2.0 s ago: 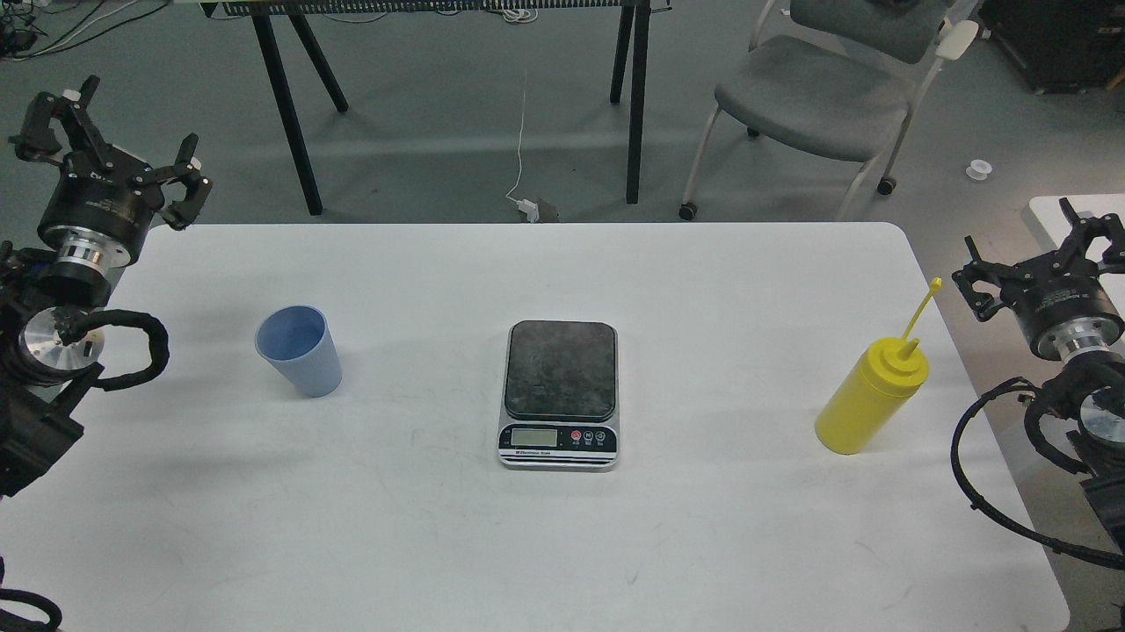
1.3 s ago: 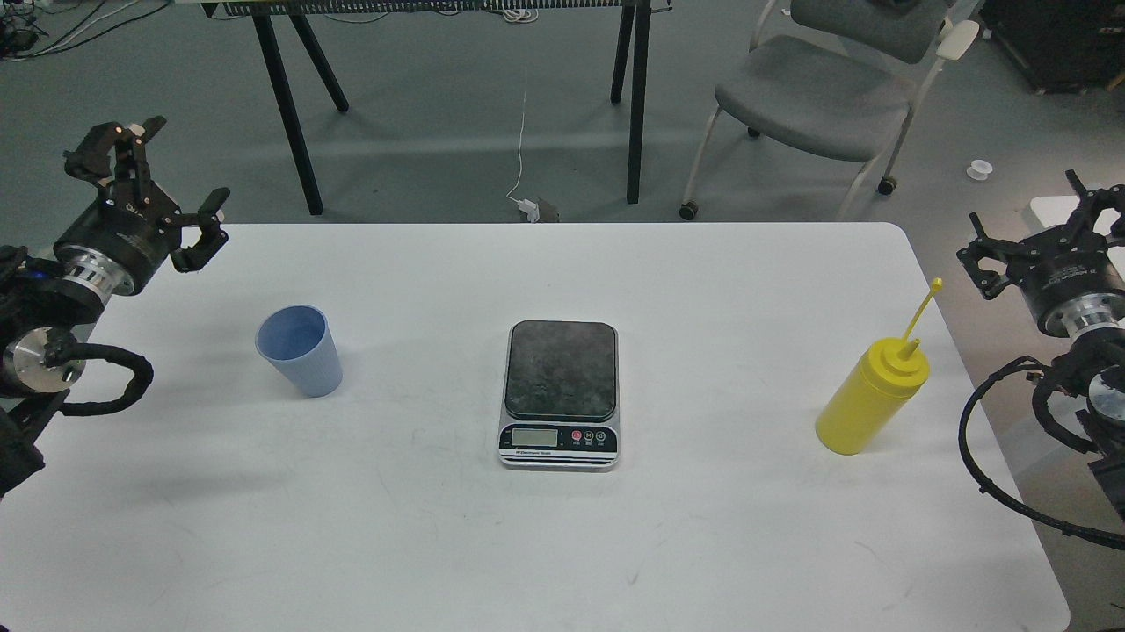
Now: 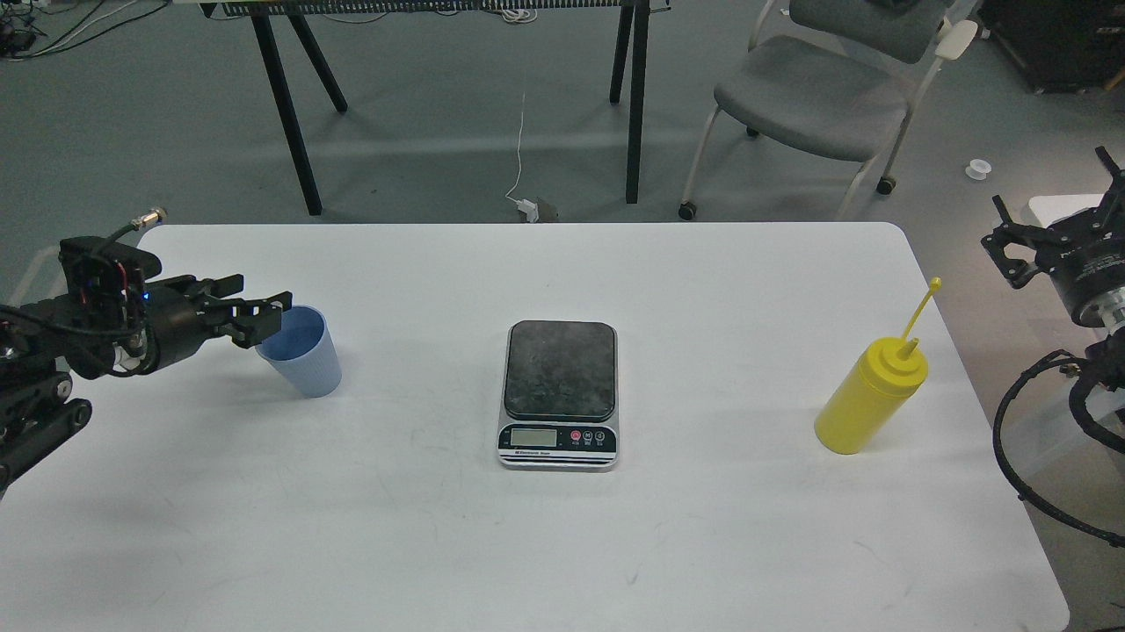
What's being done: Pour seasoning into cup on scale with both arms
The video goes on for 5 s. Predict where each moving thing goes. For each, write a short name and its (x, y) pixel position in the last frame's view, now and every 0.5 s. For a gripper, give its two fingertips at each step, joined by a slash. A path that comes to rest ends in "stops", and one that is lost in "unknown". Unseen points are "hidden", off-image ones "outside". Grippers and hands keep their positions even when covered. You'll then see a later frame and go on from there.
blue plastic cup: (301, 351) (305, 351) (311, 342) (429, 258) (560, 317) (561, 338) stops
robot's left gripper: (288, 301)/(245, 284) (295, 320)/(279, 313) (289, 316)/(286, 315) (402, 228)/(400, 227) (549, 279)/(547, 277) (550, 307)/(545, 304) (569, 320)/(528, 288) (568, 68)/(551, 131) outside/(381, 52) (219, 8)/(304, 69) (210, 8)/(296, 69)
robot's right gripper: (1098, 152)/(1003, 195) (1101, 149)/(1004, 191) (1101, 151)/(1005, 193) outside/(1037, 219) outside/(1080, 226) outside/(1072, 230) outside/(1072, 228) (1109, 273)/(1014, 307) (982, 421)/(901, 451) (896, 411)/(822, 436) (888, 403)/(814, 424)

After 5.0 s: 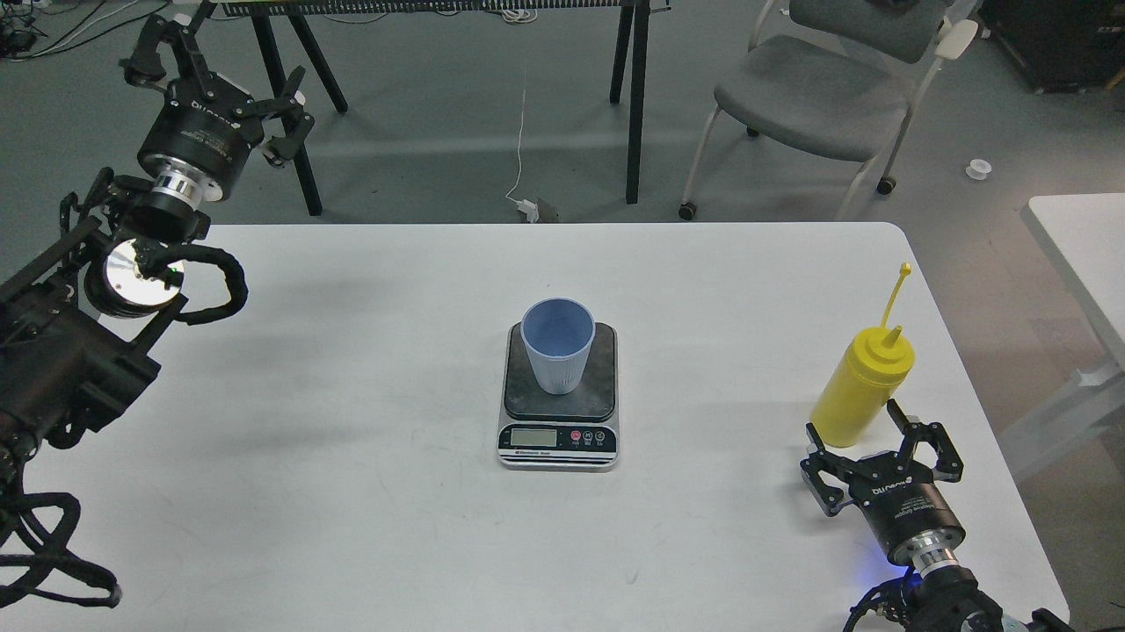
yellow squeeze bottle: (861, 384) (867, 384) (875, 361) (902, 253) (800, 130) (635, 155) (564, 219) (568, 192) (767, 85) (846, 222) (822, 323)
robot's left gripper: (211, 9)/(296, 69) (206, 7)/(291, 68) (207, 13)/(291, 74) (200, 5)/(286, 68) (212, 65)/(294, 119) (190, 123)/(271, 170) (186, 127)/(267, 173) (175, 117)/(258, 165) (174, 105)/(257, 154) (181, 99)/(265, 149) (191, 95)/(275, 145)
robot's right gripper: (888, 403)/(814, 424) (909, 398)/(833, 417) (906, 347)/(845, 361) (911, 265)/(868, 279) (845, 67)/(813, 106) (598, 155)/(618, 165) (542, 246)/(567, 227) (553, 197)/(579, 186) (766, 64)/(760, 101) (858, 191)/(824, 224) (832, 312)/(797, 335)

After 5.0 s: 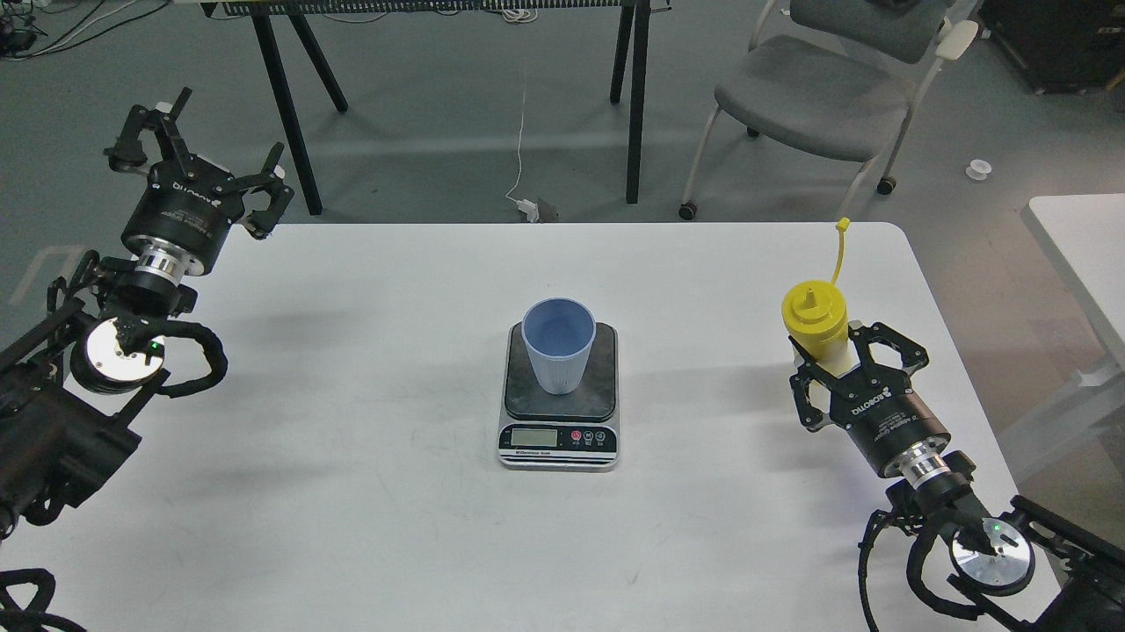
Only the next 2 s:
yellow squeeze bottle: (821, 328) (824, 358) (828, 378) (834, 350) (835, 348)
robot's left gripper: (191, 95)/(275, 145) (185, 89)/(270, 141) (183, 76)/(268, 131) stops
robot's right gripper: (829, 314)/(794, 336) (840, 346)/(801, 364) (862, 364)/(794, 392) (878, 387)/(808, 412) (984, 404)/(905, 436)

